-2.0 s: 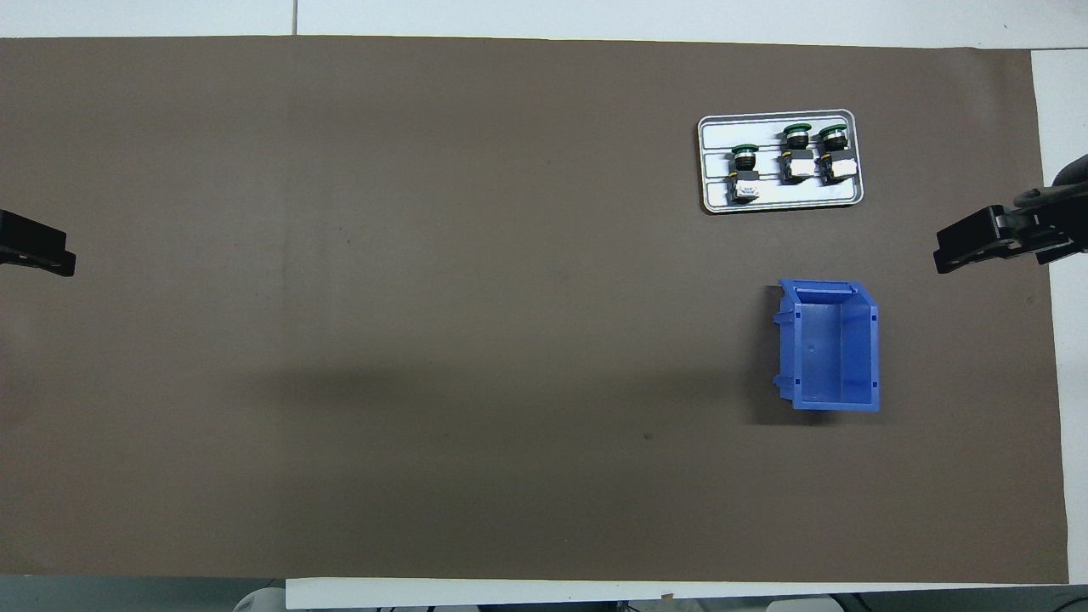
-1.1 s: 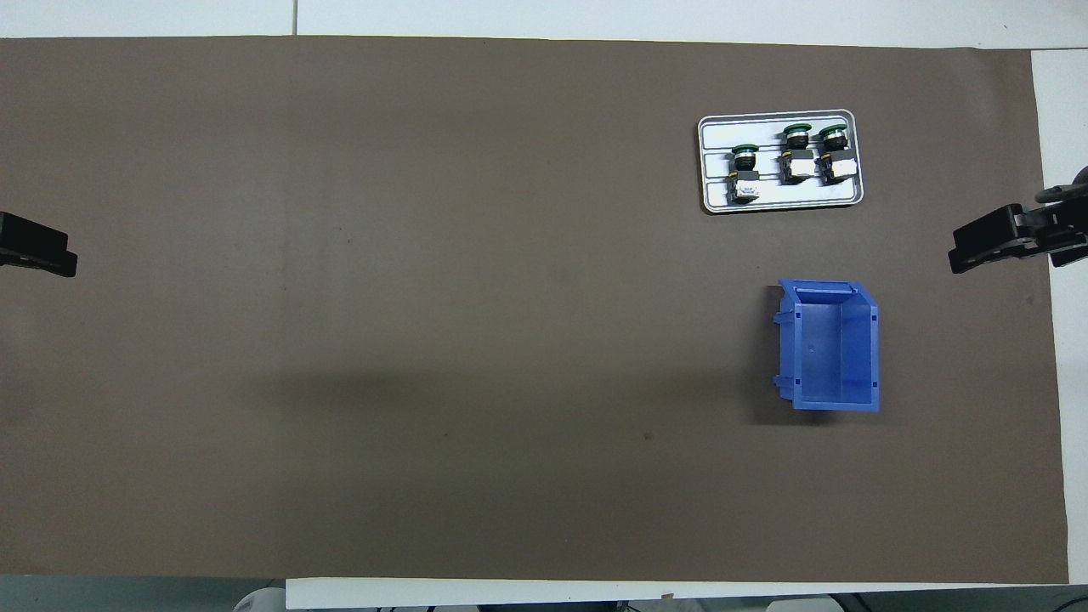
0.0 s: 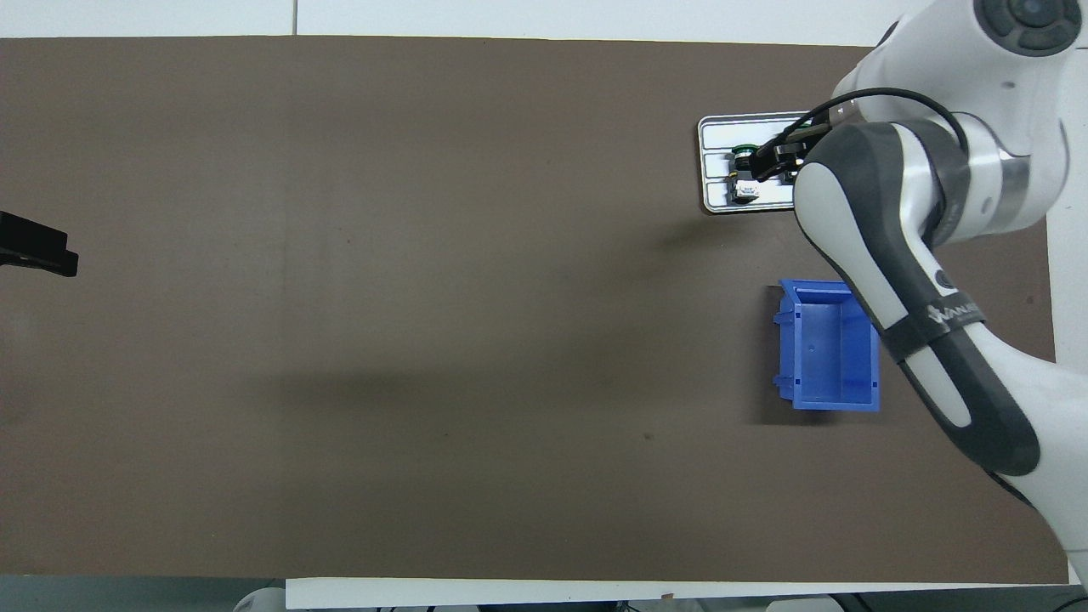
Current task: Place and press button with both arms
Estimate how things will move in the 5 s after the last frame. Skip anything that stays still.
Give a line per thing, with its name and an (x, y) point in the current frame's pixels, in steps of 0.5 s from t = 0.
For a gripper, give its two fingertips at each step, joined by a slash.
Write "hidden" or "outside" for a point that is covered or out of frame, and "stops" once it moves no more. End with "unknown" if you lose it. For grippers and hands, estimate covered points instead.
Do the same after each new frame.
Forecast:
robot's right gripper: (827, 158)/(760, 173) (782, 155)/(726, 166) (768, 164)/(719, 173) (770, 168)/(727, 176) (770, 172)/(726, 179) (762, 183)/(737, 187) (765, 179)/(736, 183) (640, 248)/(609, 244) (553, 311)/(528, 296) (538, 302)/(529, 276) (540, 301)/(537, 276)

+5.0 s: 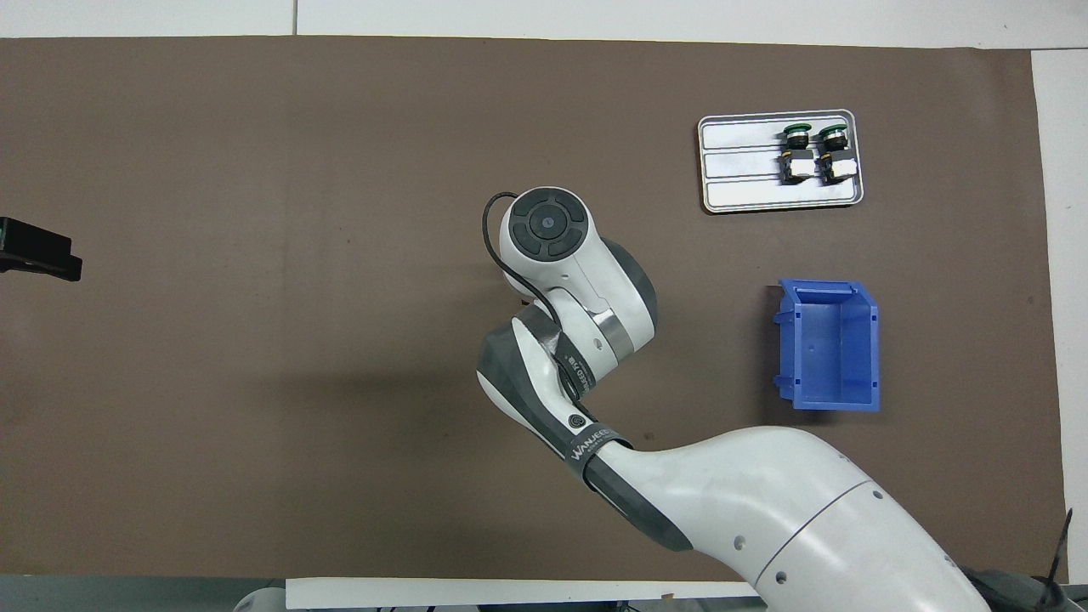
robot's left gripper: (67, 269)/outside (66, 269)/outside (69, 269)/outside (78, 271)/outside (156, 266)/(63, 301) (243, 270)/(163, 318) (297, 270)/(228, 324) (378, 264)/(331, 325) (477, 265)/(459, 331) (541, 275)/(543, 336) (550, 273)/(553, 332)
robot's right gripper: (540, 303)/(537, 278) (541, 315)/(537, 279) (538, 318)/(532, 269) (596, 286)/(591, 224) (734, 271)/(705, 208) (917, 275)/(854, 219) (1041, 263)/(951, 232) (1035, 260)/(941, 246) (1046, 266)/(948, 263) (1041, 273)/(945, 270) (1037, 274)/(940, 272)

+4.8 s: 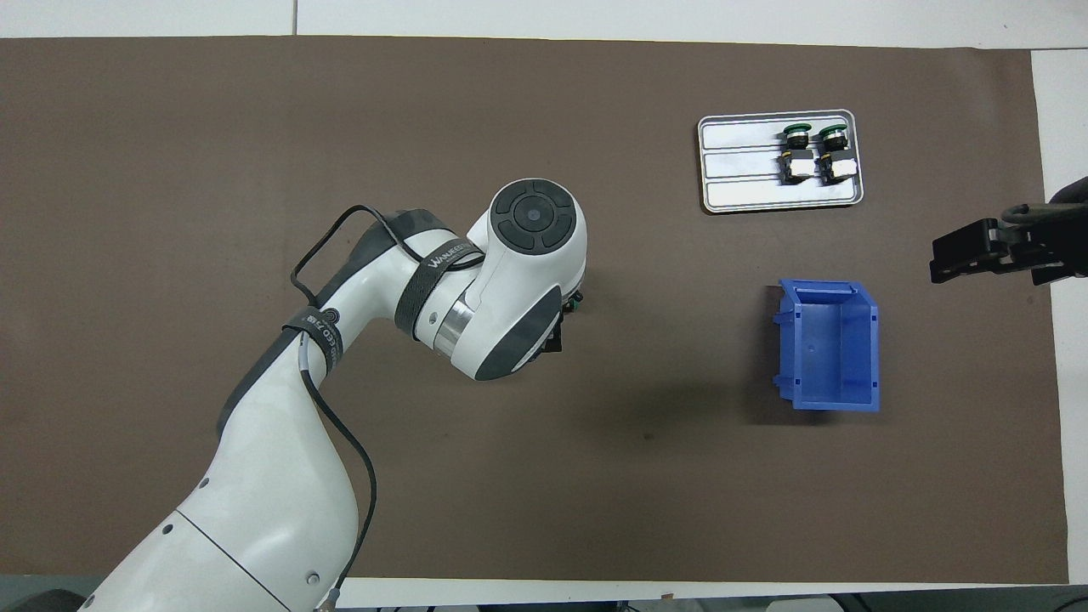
green push button: (549, 301) hidden hidden hidden hidden hidden (536, 262) (536, 258) (537, 254) (530, 259) (503, 266)
robot's left gripper: (544, 270)/(547, 330) (557, 279)/(560, 337) (562, 280)/(565, 330) (561, 283)/(563, 321) (561, 292)/(562, 312) (554, 277)/(553, 298) (541, 248)/(541, 270) (546, 236)/(547, 258) (543, 240)/(543, 263) (535, 243)/(536, 266) (506, 251)/(508, 273)

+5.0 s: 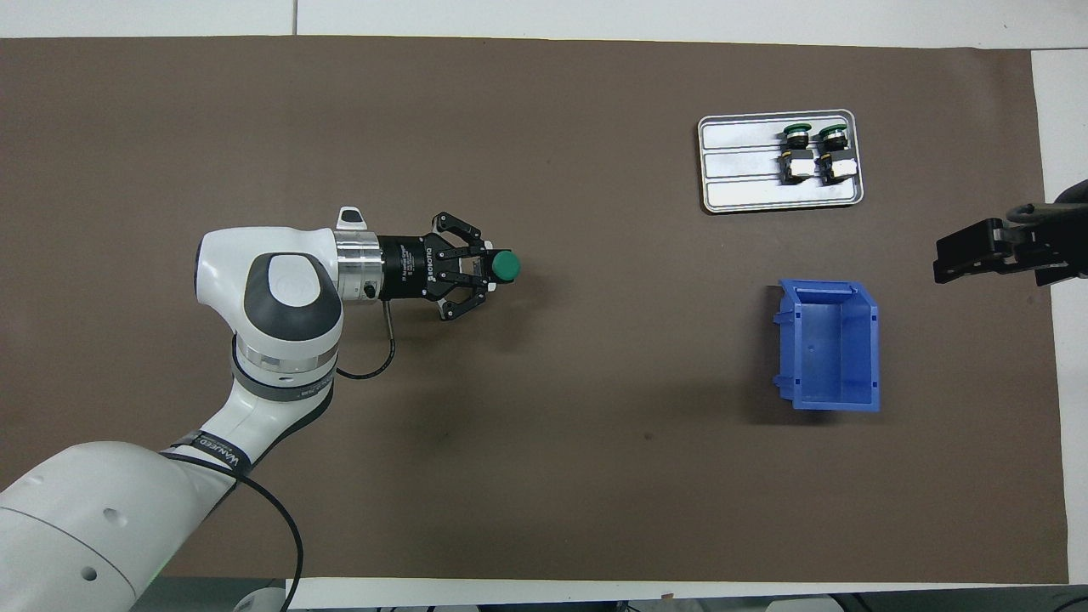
green push button: (500, 267) (496, 276) (498, 286) (507, 295) stops
robot's left gripper: (503, 252)/(505, 274) (495, 260)/(497, 282) (500, 271)/(504, 292) (515, 284)/(518, 306) (514, 285)/(518, 306) (514, 286)/(518, 309) (512, 284)/(517, 313) (504, 276)/(512, 316) (488, 258)/(503, 318) (474, 239)/(494, 302) (446, 234)/(460, 299)

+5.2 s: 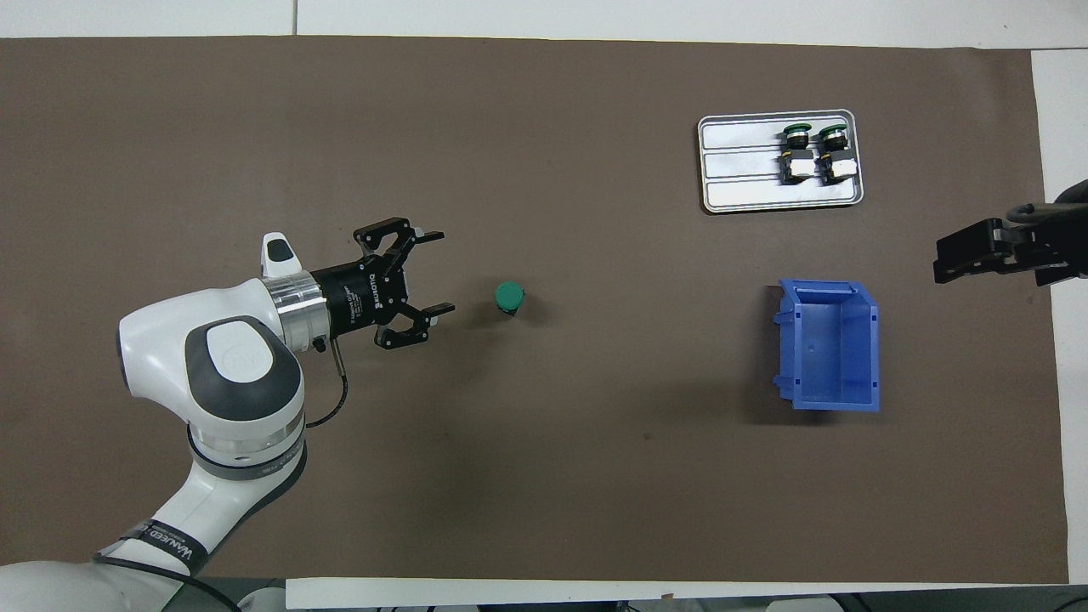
robot's left gripper: (434, 233)/(444, 298) (394, 228)/(392, 291) (374, 240)/(342, 292) (360, 247)/(302, 280) (431, 269)/(392, 285) (480, 290)/(480, 291) (498, 285)/(497, 285) (505, 288)/(504, 288) (506, 287)/(505, 288) (507, 275)/(492, 282) (454, 247)/(398, 270)

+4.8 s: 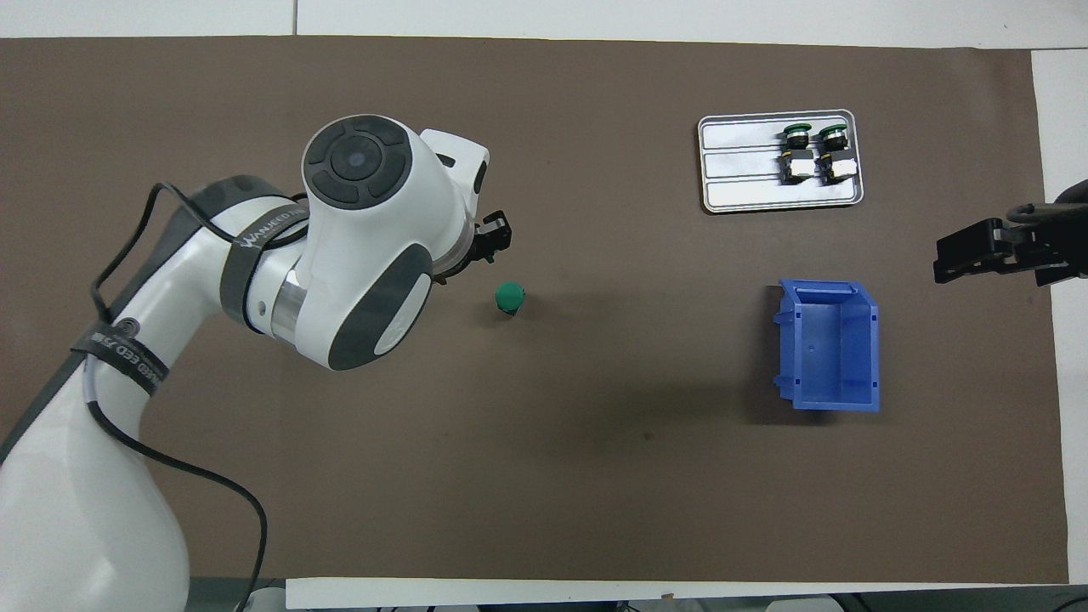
robot's left gripper: (478, 253)/(435, 273) (376, 235)/(306, 258) (208, 229)/(128, 246) (98, 244)/(7, 262) (76, 249)/outside (65, 253)/outside (61, 255)/outside (54, 256)/outside (46, 258)/outside (51, 259)/outside (66, 261)/outside
robot's right gripper: (1037, 274)/(941, 272) (1037, 274)/(941, 272) (978, 278)/(886, 283) (682, 267)/(598, 254) (540, 279)/(479, 247) (539, 311)/(488, 283) (539, 315)/(495, 292) (530, 308)/(505, 295) (600, 274)/(576, 270) (795, 298)/(769, 302) (855, 310)/(832, 316)

